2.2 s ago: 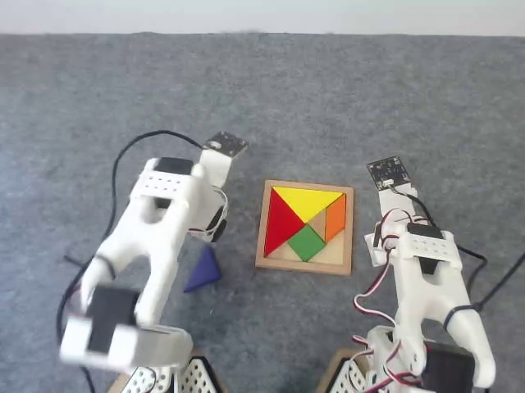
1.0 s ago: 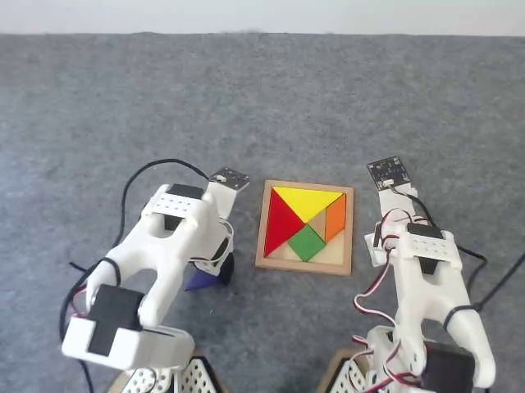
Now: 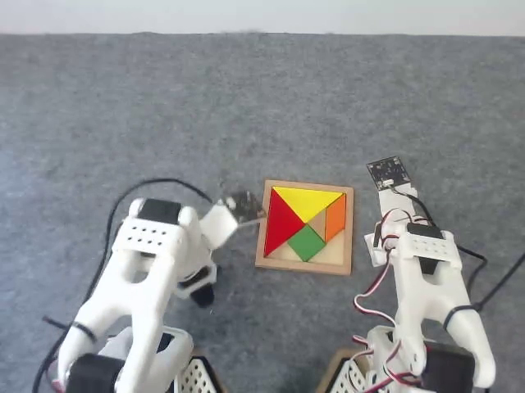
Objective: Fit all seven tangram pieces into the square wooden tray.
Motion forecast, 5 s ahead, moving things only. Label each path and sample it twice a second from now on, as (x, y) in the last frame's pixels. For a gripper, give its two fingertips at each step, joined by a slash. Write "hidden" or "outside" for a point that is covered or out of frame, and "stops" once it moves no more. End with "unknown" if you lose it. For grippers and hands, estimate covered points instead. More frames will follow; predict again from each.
purple triangle piece: hidden hidden (185, 264) (217, 256) (270, 243) (313, 234) (322, 239) (330, 244) (338, 246) (343, 246) hidden
left gripper: (180, 277)/(206, 305) (181, 267)/(202, 288) (182, 256)/(198, 272) (214, 246)/(228, 258) (266, 235)/(279, 246) (310, 227)/(321, 236) (316, 229)/(327, 236) (322, 231)/(333, 236) (325, 235)/(336, 242) (330, 244)/(340, 254) (334, 256)/(344, 268)
right gripper: (392, 237)/(381, 240) (392, 237)/(381, 240) (392, 237)/(381, 240) (394, 238)/(382, 241) (397, 240)/(385, 242) (399, 241)/(387, 242) (399, 241)/(387, 242) (399, 241)/(386, 242) (400, 242)/(387, 243) (409, 241)/(397, 242) (427, 238)/(415, 237)

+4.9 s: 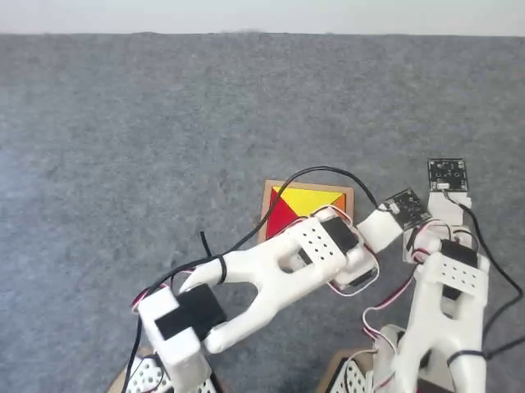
purple triangle piece: hidden hidden (349, 234) (349, 233) (351, 233) (351, 233) (350, 233) (350, 233) (350, 234) (348, 237) (344, 243)
left gripper: (335, 258)/(345, 269) (330, 250)/(341, 263) (318, 237)/(332, 255) (314, 227)/(330, 244) (329, 231)/(345, 246) (329, 235)/(344, 251) (330, 239)/(344, 256) (314, 234)/(329, 252) (211, 213)/(233, 223) (111, 206)/(139, 202) (111, 210)/(139, 205)
right gripper: (427, 238)/(415, 237) (427, 238)/(415, 237) (427, 238)/(415, 237) (431, 237)/(419, 236) (431, 237)/(419, 236) (431, 237)/(419, 236) (431, 237)/(419, 236) (429, 235)/(417, 234) (410, 222)/(398, 223) (380, 215)/(368, 218) (358, 228)/(347, 232)

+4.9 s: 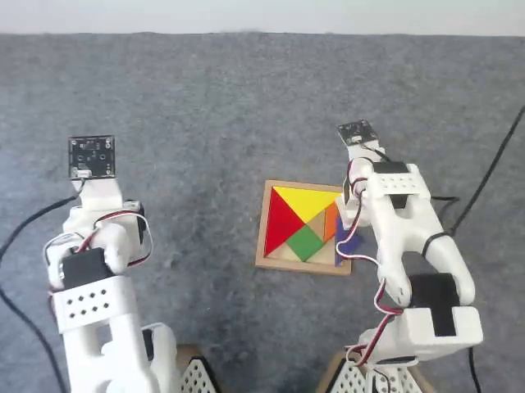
purple triangle piece: (345, 242) (342, 250) (336, 265) hidden hidden hidden (365, 257) (360, 260) (356, 268) hidden hidden
right gripper: (358, 227)/(347, 230) (357, 234)/(346, 237) (372, 227)/(360, 230) (342, 271)/(331, 281) (337, 277)/(326, 287) (351, 251)/(340, 260) (370, 244)/(358, 251) (364, 255)/(354, 264) (357, 268)/(347, 278) (361, 276)/(358, 291) (360, 277)/(359, 291)

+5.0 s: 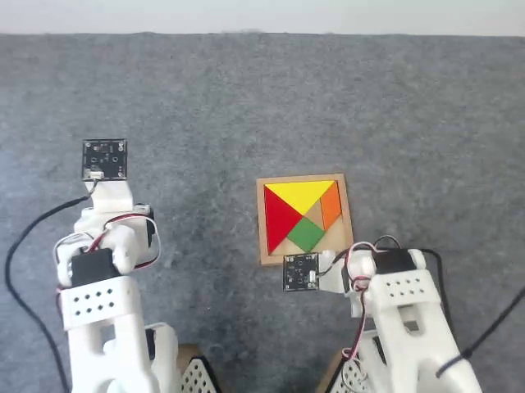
purple triangle piece: hidden (358, 283) (374, 288) (394, 294) (414, 300) (414, 300) (414, 300) (418, 302) hidden hidden hidden
left gripper: (118, 210)/(148, 208) (118, 210)/(148, 208) (118, 210)/(148, 208) (118, 210)/(148, 208) (118, 210)/(148, 208) (107, 216)/(137, 212) (103, 218)/(132, 214) stops
right gripper: (360, 277)/(359, 291) (356, 274)/(357, 287) (378, 272)/(377, 287) (406, 271)/(403, 287) (434, 269)/(429, 287) (425, 281)/(421, 301) (422, 285)/(419, 307) (420, 292)/(418, 308) (417, 296)/(416, 307) (430, 281)/(429, 292) (372, 250)/(374, 261)

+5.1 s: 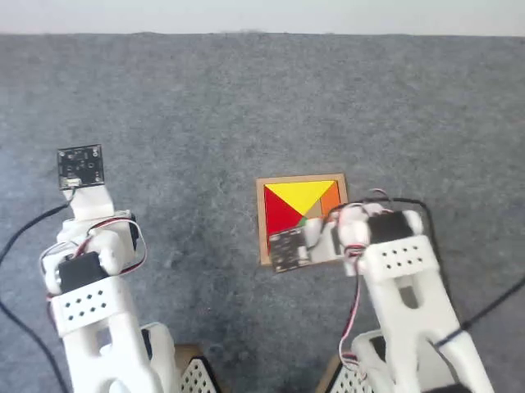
left gripper: (102, 218)/(131, 214) (102, 218)/(131, 214) (102, 218)/(131, 214) (102, 218)/(131, 214) (101, 218)/(131, 214) (101, 218)/(131, 214) (102, 218)/(131, 214) (125, 211)/(154, 208) (144, 229)/(173, 228) (151, 245)/(180, 246) (151, 246)/(180, 247)
right gripper: (357, 243)/(359, 254) (349, 237)/(353, 246) (340, 230)/(346, 239) (338, 228)/(346, 234) (336, 226)/(346, 233) (340, 209)/(350, 219) (352, 168)/(358, 182) (368, 228)/(360, 238) (403, 263)/(388, 266) (438, 286)/(422, 282) (444, 301)/(429, 296)

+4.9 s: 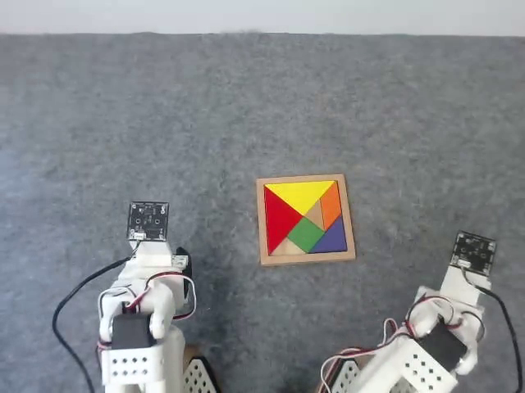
small blue triangle piece: hidden hidden hidden hidden hidden hidden (244, 332) (237, 305) (224, 262) (212, 218) (209, 210)

